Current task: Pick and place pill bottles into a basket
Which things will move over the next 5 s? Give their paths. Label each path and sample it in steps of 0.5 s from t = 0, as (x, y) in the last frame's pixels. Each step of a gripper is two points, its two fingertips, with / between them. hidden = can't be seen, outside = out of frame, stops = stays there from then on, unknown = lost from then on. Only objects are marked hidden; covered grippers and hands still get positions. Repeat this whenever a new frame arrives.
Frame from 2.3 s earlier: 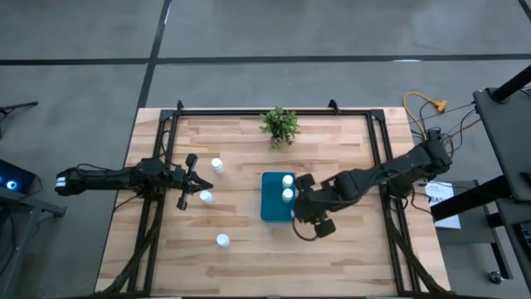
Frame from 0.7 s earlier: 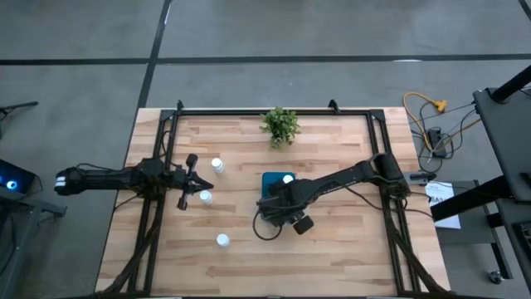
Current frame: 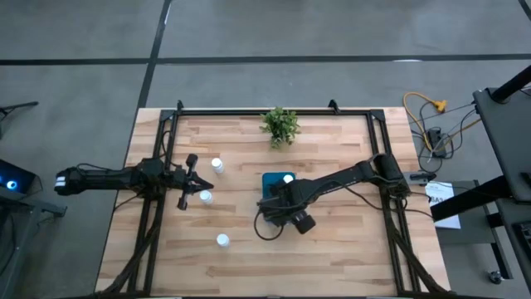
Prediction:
robot's right gripper: (292, 214)/(286, 206) (292, 213)/(286, 205) (280, 211)/(275, 202) (271, 209)/(267, 198) (281, 193)/(279, 182) (309, 180)/(308, 168) (333, 167)/(335, 155) (347, 166)/(348, 154) (357, 168)/(358, 157) (354, 170)/(354, 159) (343, 171)/(343, 163)

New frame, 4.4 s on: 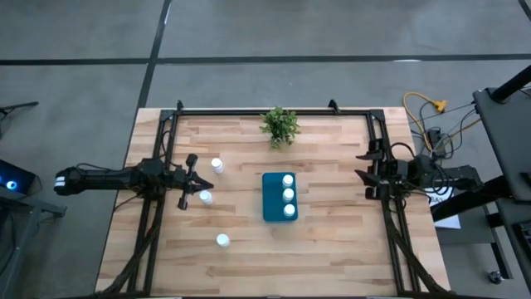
robot's left gripper: (213, 187)/(213, 187) (213, 187)/(213, 187) (213, 187)/(213, 187) (213, 187)/(213, 187) (213, 185)/(213, 185) (213, 182)/(213, 182) (214, 180)/(214, 180) (223, 184)/(223, 184) (228, 186)/(227, 188) (232, 194)/(224, 206) (232, 214)/(220, 228)
robot's right gripper: (355, 169)/(356, 158) (346, 174)/(346, 163) (339, 169)/(339, 169) (336, 170)/(336, 170) (333, 171)/(333, 171) stops

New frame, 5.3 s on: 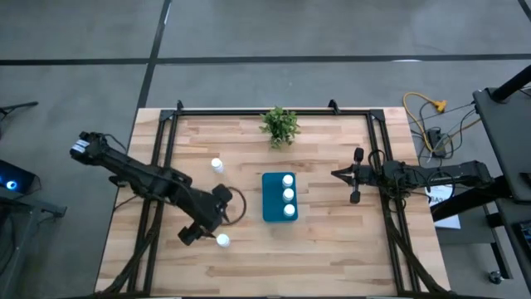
robot's left gripper: (228, 222)/(216, 236) (223, 231)/(212, 244) (225, 233)/(215, 246) (228, 235)/(218, 249) (231, 237)/(221, 251) (230, 239)/(221, 252) (231, 239)/(221, 252) (229, 241)/(224, 249) (230, 237)/(225, 244) (244, 224)/(239, 231) (257, 204)/(253, 211)

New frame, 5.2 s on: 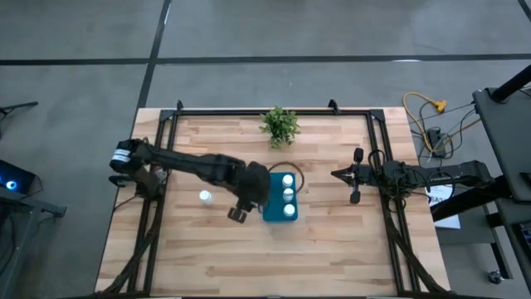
robot's left gripper: (261, 197)/(258, 205) (267, 182)/(264, 190) (281, 178)/(279, 185) (278, 169)/(277, 176) (278, 170)/(277, 177) (278, 174)/(277, 181) stops

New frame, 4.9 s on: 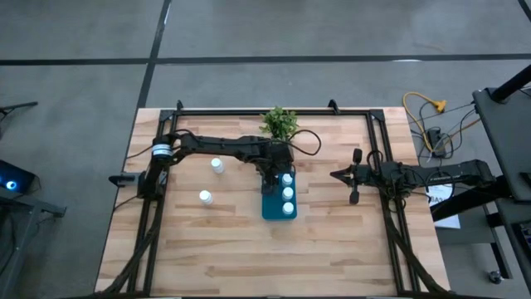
robot's left gripper: (278, 173)/(278, 182) (279, 173)/(278, 182) (279, 173)/(278, 182) (279, 174)/(278, 182) (276, 176)/(274, 184) (276, 174)/(274, 186) (276, 173)/(273, 187) (274, 173)/(272, 187) (273, 180)/(273, 182) (275, 187)/(275, 187) (273, 186)/(273, 186)

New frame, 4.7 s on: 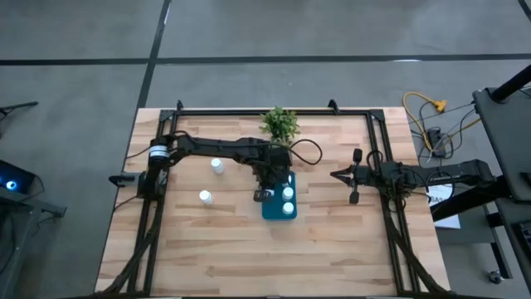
white pill bottle: (288, 209) (288, 209) (288, 209) (288, 209) (288, 209) (288, 209) (288, 209) (288, 209) (287, 210) (281, 210) (275, 209)
white pill bottle: (270, 188) (269, 188) (269, 188) (269, 188) (269, 188) (269, 188) (269, 188) (269, 188) (268, 188) (264, 189) (258, 189)
white pill bottle: (287, 194) (287, 194) (287, 194) (287, 194) (287, 194) (287, 194) (287, 194) (287, 194) (287, 195) (280, 194) (272, 193)
robot's left gripper: (274, 188)/(274, 188) (274, 184)/(274, 184) (272, 184)/(272, 184) (273, 182)/(273, 182) (273, 172)/(272, 177) (273, 173)/(271, 182) (274, 180)/(271, 194) (276, 181)/(273, 197) stops

